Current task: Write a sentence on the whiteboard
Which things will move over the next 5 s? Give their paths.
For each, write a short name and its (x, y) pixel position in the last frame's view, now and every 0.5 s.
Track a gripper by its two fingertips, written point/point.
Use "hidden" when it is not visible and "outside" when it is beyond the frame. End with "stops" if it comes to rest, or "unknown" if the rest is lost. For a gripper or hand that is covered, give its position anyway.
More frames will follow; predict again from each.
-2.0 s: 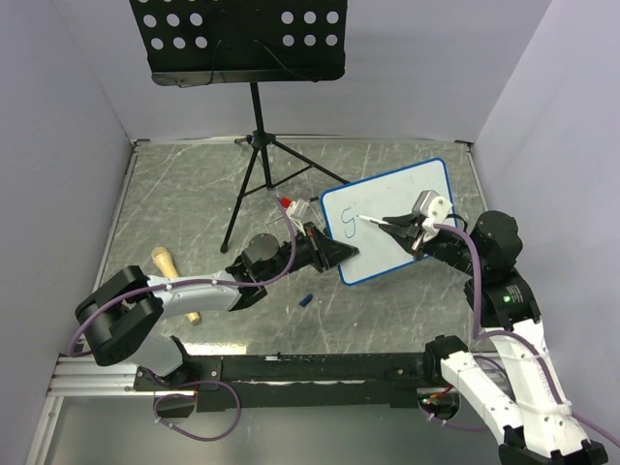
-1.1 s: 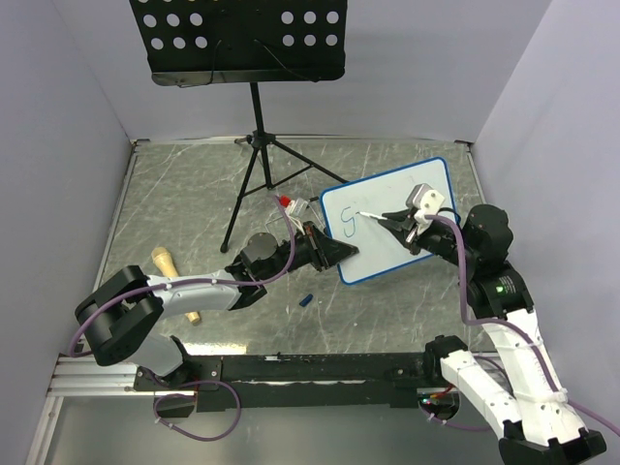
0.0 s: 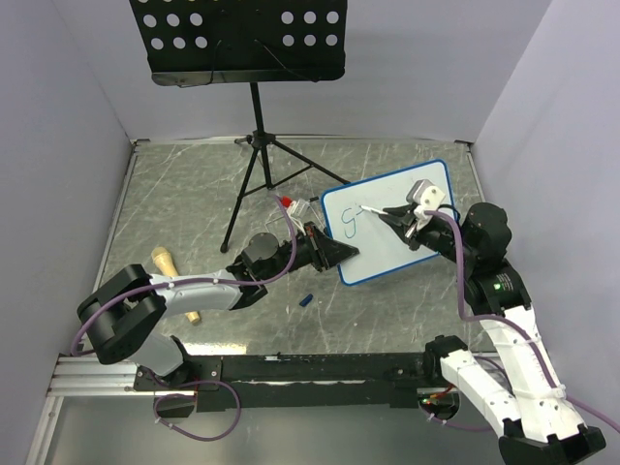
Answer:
white marker pen: (380, 212) (381, 227) (380, 225) (379, 222) (378, 221) (379, 227) (384, 222) stops
robot's right gripper: (380, 213)/(382, 210) (379, 225)/(382, 222) (381, 227)/(383, 224) (378, 220)/(380, 217) (377, 220)/(379, 217) (378, 228)/(380, 224) (382, 222)/(384, 219) stops

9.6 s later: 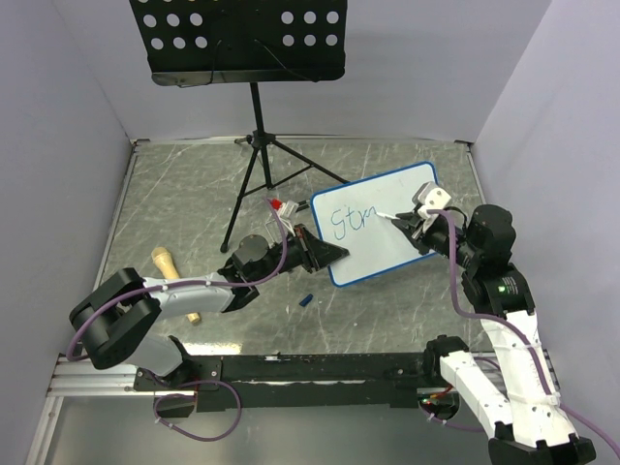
robot's right gripper: (392, 218)/(395, 215) (388, 224)/(390, 221) (387, 217)/(390, 213) (394, 211)/(397, 208) stops

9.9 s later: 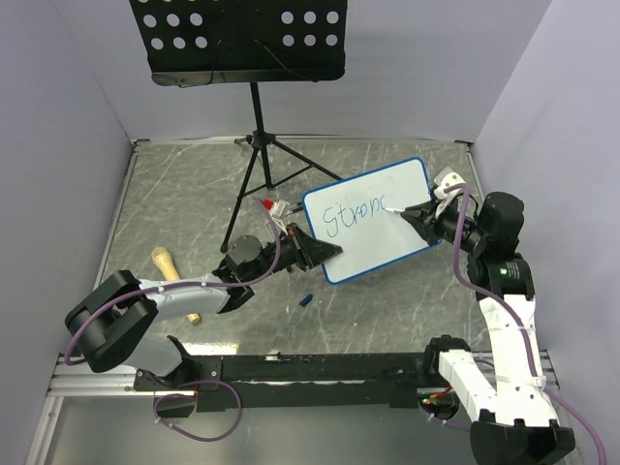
white marker pen: (404, 212) (406, 205) (406, 204) (404, 215) (403, 213) (402, 208) (401, 203) (405, 199) stops
robot's right gripper: (402, 212)/(405, 209) (403, 205)/(406, 202) (403, 203)/(405, 201) (403, 214)/(405, 211) (398, 223)/(401, 220) (393, 216)/(395, 214) (399, 200)/(402, 198) (406, 196)/(409, 194) stops

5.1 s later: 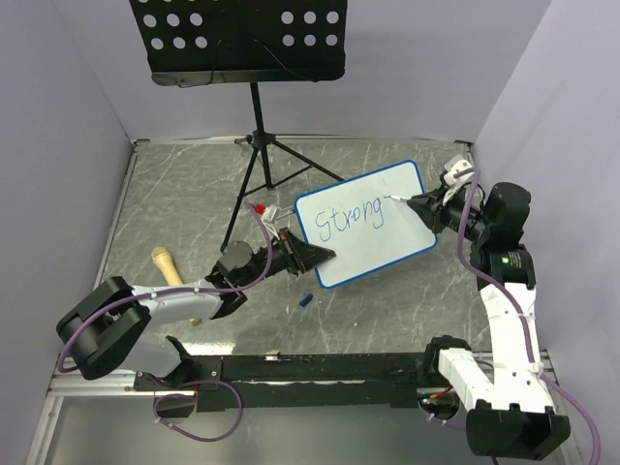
white marker pen: (410, 201) (412, 198) (408, 199) (408, 205) (413, 199) (415, 191) (415, 194) (415, 202) (417, 192) (415, 182) (398, 229)
robot's right gripper: (408, 200)/(411, 197) (409, 196)/(412, 194) (405, 197)/(408, 194) (404, 207)/(407, 204) (410, 199)/(413, 197) (414, 189)/(417, 186) (414, 195)/(416, 192) (412, 202)/(415, 199) (415, 191)/(418, 189) (414, 181)/(417, 178) (396, 229)/(398, 225)

